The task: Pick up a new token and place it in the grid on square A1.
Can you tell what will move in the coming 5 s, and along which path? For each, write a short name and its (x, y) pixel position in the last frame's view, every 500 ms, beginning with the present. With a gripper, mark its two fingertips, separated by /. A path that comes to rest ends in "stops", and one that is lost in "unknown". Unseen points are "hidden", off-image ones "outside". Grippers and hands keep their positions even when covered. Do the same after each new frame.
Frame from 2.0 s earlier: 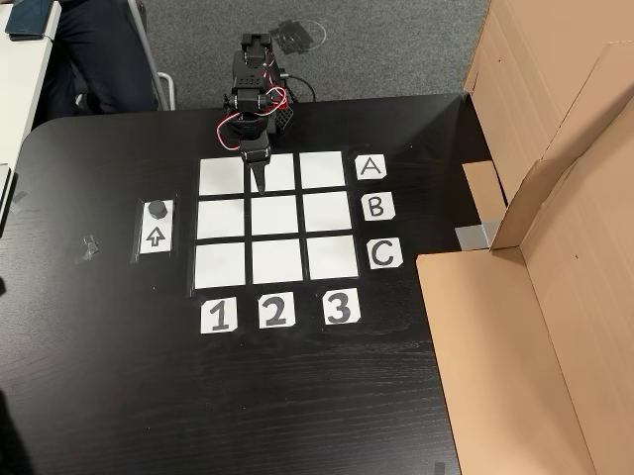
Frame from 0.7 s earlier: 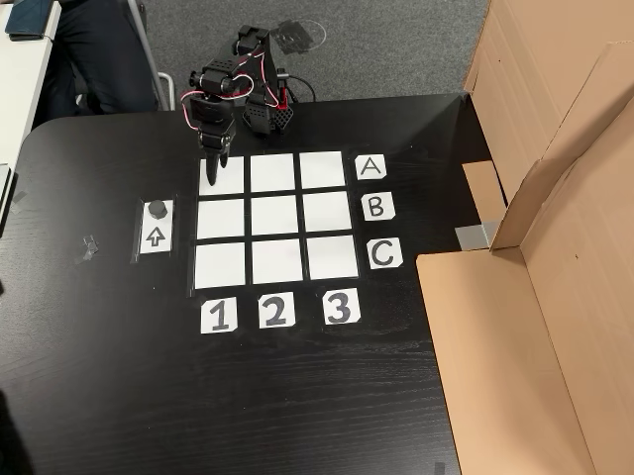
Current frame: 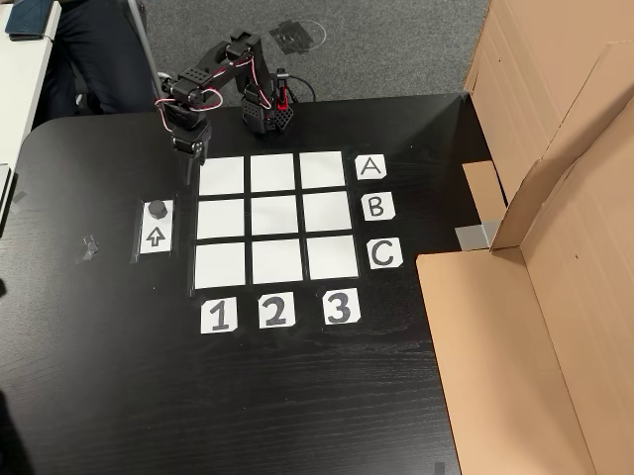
black robot gripper: (187, 184)/(202, 164) (172, 182)/(192, 163) (148, 178)/(172, 161) (138, 189)/(161, 171) (138, 199)/(158, 181) (144, 208)/(163, 189) (144, 213)/(163, 194) (146, 217)/(162, 198) (151, 222)/(165, 202) stops

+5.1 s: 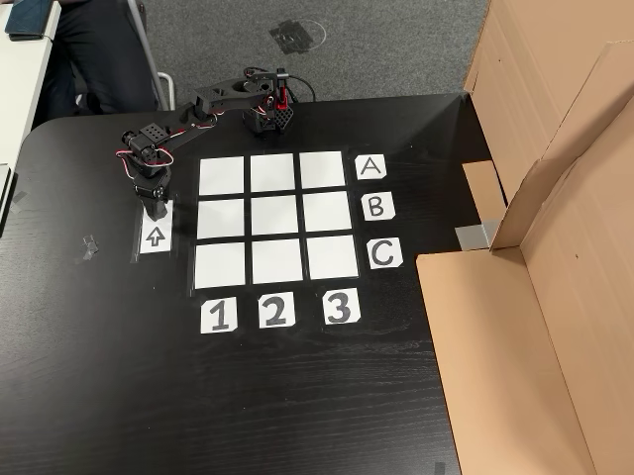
dark round token: (157, 210) (158, 207) (156, 205) (161, 200) (183, 197) (197, 184) (209, 168) (216, 162) stops
black robot gripper: (156, 220)/(163, 205) (156, 217)/(163, 204) (153, 214)/(160, 202) (158, 210)/(166, 197) (181, 206)/(187, 194) (196, 193)/(201, 181) (209, 177)/(213, 165) (216, 171)/(220, 159) stops

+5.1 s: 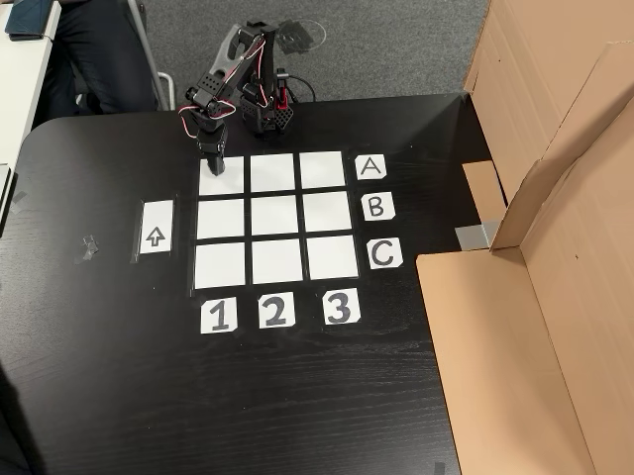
black robot gripper: (216, 175)/(220, 162) (218, 177)/(221, 165) (219, 178)/(223, 166) (219, 180)/(223, 166) (217, 183)/(224, 165) (218, 172)/(224, 159) (222, 168)/(225, 161) (236, 176)/(238, 171) (254, 198)/(255, 193) (266, 215)/(266, 210) (269, 216)/(269, 211)

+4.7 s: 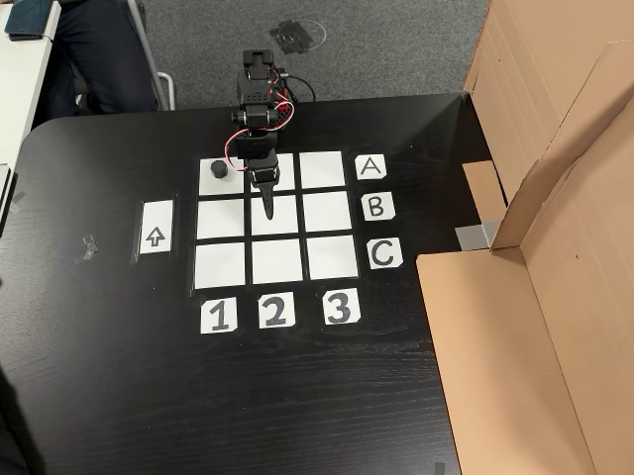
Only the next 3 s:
black robot gripper: (269, 220)/(269, 215) (268, 213)/(268, 208) (267, 198)/(267, 193) (261, 174)/(261, 170) (253, 155)/(253, 152) (250, 158)/(251, 154) (250, 161)/(251, 157)

